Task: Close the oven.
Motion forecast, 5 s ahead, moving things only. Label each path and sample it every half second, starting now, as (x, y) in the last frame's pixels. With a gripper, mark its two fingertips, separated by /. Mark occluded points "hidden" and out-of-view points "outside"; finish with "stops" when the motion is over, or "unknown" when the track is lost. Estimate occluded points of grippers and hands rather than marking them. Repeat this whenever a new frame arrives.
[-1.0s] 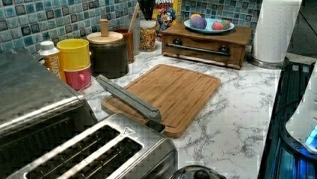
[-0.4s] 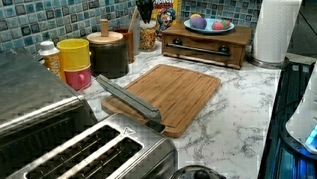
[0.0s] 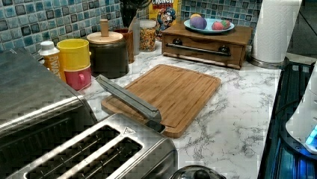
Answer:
glass oven door with metal handle: (115, 107) (115, 107) (115, 107) (115, 107) (115, 107) (115, 107) (115, 107) (115, 107) (115, 107) (111, 103) (105, 98)
black robot gripper: (125, 27)/(128, 27) (140, 57)/(142, 58) (145, 75)/(148, 77) (141, 81)/(144, 83) (138, 89)/(140, 92) (132, 93)/(135, 96) (123, 92)/(126, 95) (122, 100)/(125, 103) (122, 101)/(125, 103) (116, 91)/(119, 94) (108, 82)/(111, 84)

